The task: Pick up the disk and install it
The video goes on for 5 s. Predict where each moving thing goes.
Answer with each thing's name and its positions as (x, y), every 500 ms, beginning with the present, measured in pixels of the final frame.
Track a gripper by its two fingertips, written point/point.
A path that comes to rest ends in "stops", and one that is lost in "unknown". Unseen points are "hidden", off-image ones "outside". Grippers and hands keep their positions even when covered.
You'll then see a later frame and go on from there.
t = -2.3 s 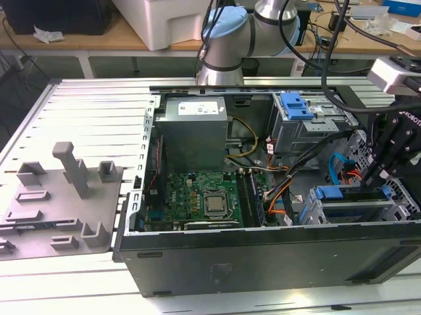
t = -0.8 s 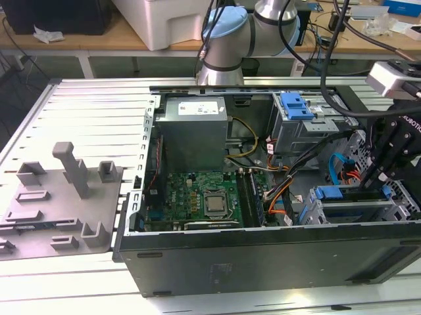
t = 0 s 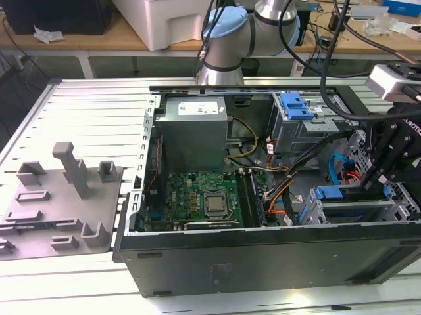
gripper: (369, 184)/(372, 188) (369, 185)/(372, 189) (369, 185)/(372, 189) (367, 181)/(375, 192) (366, 175)/(379, 191) (370, 164)/(384, 180) (378, 151)/(393, 166) (380, 148)/(395, 163) stops

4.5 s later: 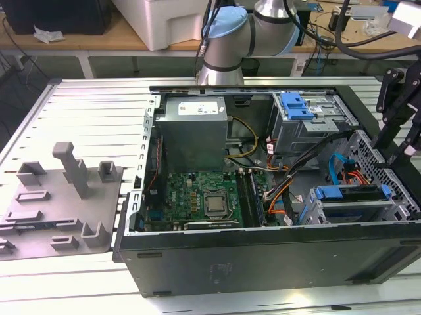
gripper: (380, 148)/(395, 164) (380, 148)/(395, 164) (376, 150)/(391, 166) (379, 149)/(393, 164) (380, 146)/(394, 161) (365, 147)/(379, 162) (352, 148)/(365, 163) (351, 148)/(364, 163) (351, 150)/(362, 165) (350, 151)/(361, 166) (349, 152)/(359, 167)

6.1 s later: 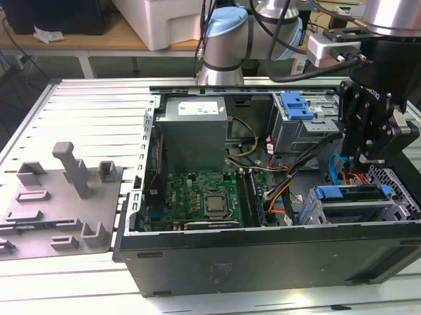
gripper: (348, 157)/(358, 172) (347, 159)/(357, 174) (347, 160)/(356, 174) (349, 164)/(354, 172) (348, 164)/(353, 172) (346, 160)/(351, 169) (345, 159)/(349, 167) (346, 161)/(347, 164) (347, 163)/(348, 166) (351, 164)/(353, 167) (354, 164)/(356, 167)

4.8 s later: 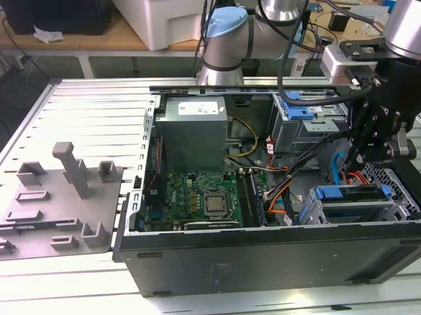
gripper: (353, 164)/(355, 167) (355, 165)/(356, 168) (356, 166)/(358, 170) (359, 172)/(361, 175) (360, 175)/(361, 178) stops

